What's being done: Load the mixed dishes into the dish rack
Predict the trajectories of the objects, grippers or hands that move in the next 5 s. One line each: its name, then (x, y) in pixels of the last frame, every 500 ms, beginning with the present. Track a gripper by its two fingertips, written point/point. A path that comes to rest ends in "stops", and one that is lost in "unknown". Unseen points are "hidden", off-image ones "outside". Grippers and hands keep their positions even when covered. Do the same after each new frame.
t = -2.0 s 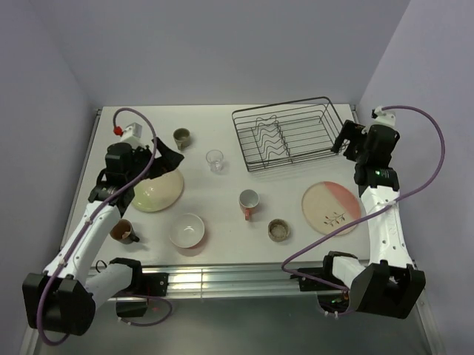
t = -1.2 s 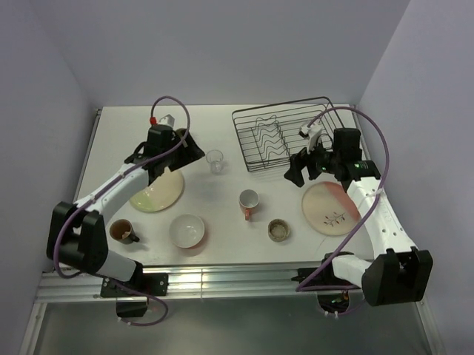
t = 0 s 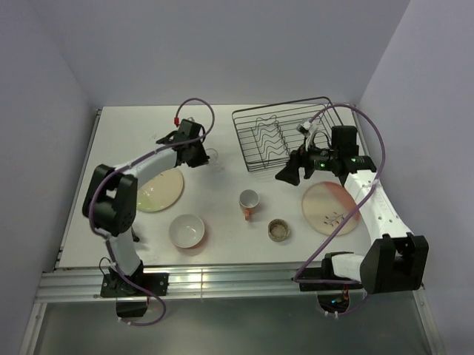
clear drinking glass: (212, 158) (223, 150) (224, 149) (227, 150) (228, 151) (229, 151) (227, 150) (227, 149) (226, 150) (236, 140) (271, 111)
robot's left gripper: (205, 162)/(207, 161) (220, 150)/(221, 149) (224, 149)/(224, 149) (226, 150)/(226, 149) (229, 154)/(229, 153) (229, 149)/(229, 149) (228, 146)/(228, 146) (227, 145)/(227, 145) (224, 145)/(228, 145) (214, 145)/(222, 145) (182, 152)/(198, 149)
robot's right gripper: (275, 176)/(286, 164) (249, 136)/(251, 142) (235, 140)/(236, 148) (232, 142)/(233, 149) (229, 146)/(231, 151) (229, 146)/(228, 152) (229, 139)/(227, 147) (228, 139)/(227, 147) (228, 139)/(227, 147) (240, 129)/(238, 136) (272, 98)/(279, 100)

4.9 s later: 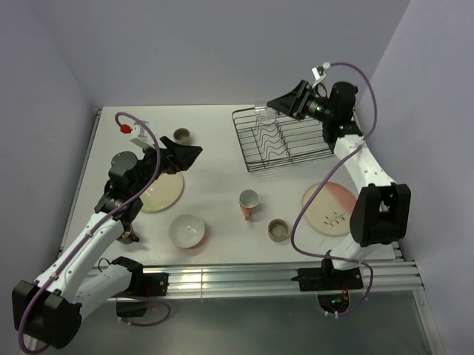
clear drinking glass: (267, 112) (298, 108) (317, 117) stops
robot's left gripper: (185, 150)/(200, 147) (174, 162)/(192, 158) (175, 164)/(193, 160) (177, 167)/(196, 162) (178, 168)/(196, 163) (178, 167)/(196, 162) (176, 165)/(195, 160) (172, 152)/(184, 143) (168, 142)/(178, 137) (172, 144)/(178, 140) (176, 140)/(178, 140)
robot's right gripper: (267, 104)/(272, 107) (294, 104)/(306, 100) (311, 117)/(322, 112) (309, 120)/(320, 115) (310, 118)/(321, 113) (309, 118)/(323, 112) (309, 116)/(325, 110) (303, 102)/(319, 92) (268, 154)/(276, 141) (267, 156)/(275, 144) (267, 158)/(274, 146)

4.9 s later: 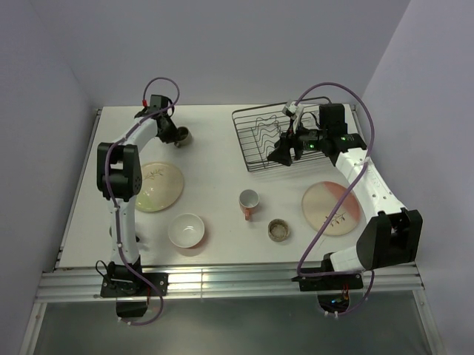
small olive-grey mug: (183, 136) (190, 130) (204, 126) (216, 131) (217, 135) (216, 136) (216, 134) (216, 132) (217, 134) (219, 135) (229, 128)
robot's left gripper: (176, 141)/(178, 140) (182, 144)/(183, 143) (201, 128)/(201, 127) (216, 132)/(216, 131) (217, 137)/(217, 136) (218, 138)/(218, 137) (217, 136)/(217, 136) (217, 134)/(217, 133) (218, 137)/(216, 133) (209, 141)/(209, 135) (204, 146)/(205, 140)
robot's right gripper: (267, 157)/(274, 146) (257, 159)/(263, 150) (238, 131)/(242, 139) (228, 129)/(226, 132) (218, 137)/(219, 136) (214, 139)/(216, 138) (212, 136)/(214, 137) (212, 131)/(213, 134) (215, 134)/(215, 137) (219, 135)/(219, 138) (229, 127)/(229, 130)

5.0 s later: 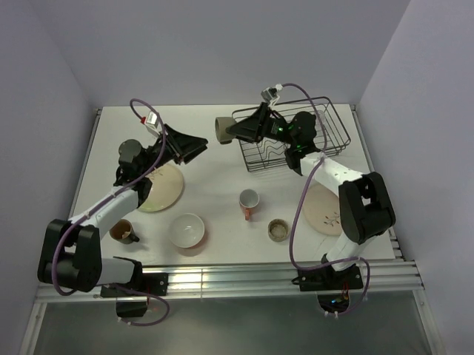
small olive-grey mug: (226, 129) (266, 114) (292, 120) (295, 122) hidden (298, 122) stops
pink patterned mug: (249, 203) (249, 203) (249, 203) (249, 203) (249, 203) (249, 203) (249, 203) (249, 203) (249, 203) (247, 199) (242, 189)
robot's left gripper: (205, 146)/(206, 140) (178, 145)/(187, 141) (169, 166)/(181, 162) (168, 170)/(180, 165) (168, 171)/(180, 166) (168, 171)/(180, 167) (168, 171)/(180, 166) (175, 182)/(187, 179) (223, 195)/(234, 192) (236, 197)/(244, 195) (240, 198)/(241, 198)
robot's right gripper: (227, 128)/(227, 131) (261, 114)/(271, 111) (288, 123)/(300, 115) (291, 124)/(302, 113) (292, 129)/(302, 118) (292, 128)/(304, 115) (291, 126)/(303, 113) (290, 107)/(304, 93) (271, 172)/(278, 162) stops

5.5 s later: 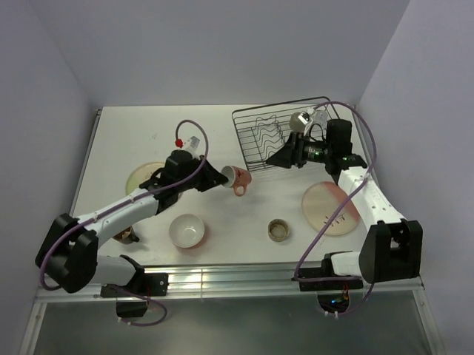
pink patterned mug: (236, 178) (239, 160) (238, 154) (237, 153) (240, 154) (258, 139) (297, 126) (320, 129) (324, 133) stops
robot's left gripper: (226, 179)/(227, 179) (227, 150)/(227, 150) (229, 150)/(229, 149) (228, 150)/(228, 150) (222, 149)/(226, 149) (205, 153)/(215, 153) (185, 161)/(199, 160) (181, 172)/(196, 171) stops
robot's right gripper: (266, 160)/(274, 159) (254, 136)/(255, 147) (246, 135)/(239, 146) (241, 141)/(235, 150) (241, 146)/(236, 152) (259, 135)/(256, 139) (297, 107)/(309, 106) (313, 131)/(327, 124) (314, 135)/(326, 128) (315, 132)/(327, 125) (317, 131)/(330, 125)

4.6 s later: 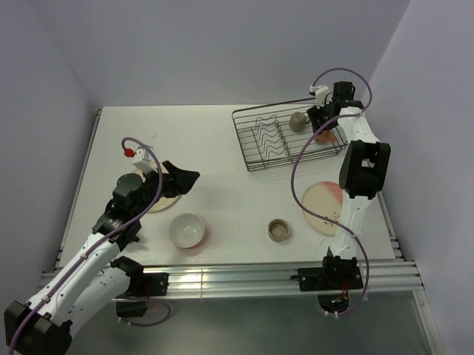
small speckled beige bowl: (278, 230) (278, 230) (278, 230) (278, 230) (278, 230) (278, 230) (278, 230) (274, 228) (262, 222) (246, 190) (230, 162)
robot's left gripper: (182, 175)/(197, 172) (183, 175)/(198, 172) (182, 174)/(197, 172) (181, 174)/(196, 172) (210, 182)/(222, 183) (256, 217)/(265, 220) (267, 227)/(273, 230) (267, 222)/(268, 223) (250, 219)/(251, 219) (237, 186)/(238, 186) (220, 152)/(221, 153)
robot's right gripper: (315, 132)/(327, 125) (317, 131)/(330, 125) (318, 133)/(333, 126) (321, 126)/(338, 118) (308, 123)/(321, 111) (288, 174)/(298, 162) (289, 171)/(299, 160) (290, 172)/(301, 162) (290, 170)/(302, 161) (268, 164)/(275, 163) (243, 147)/(239, 151)

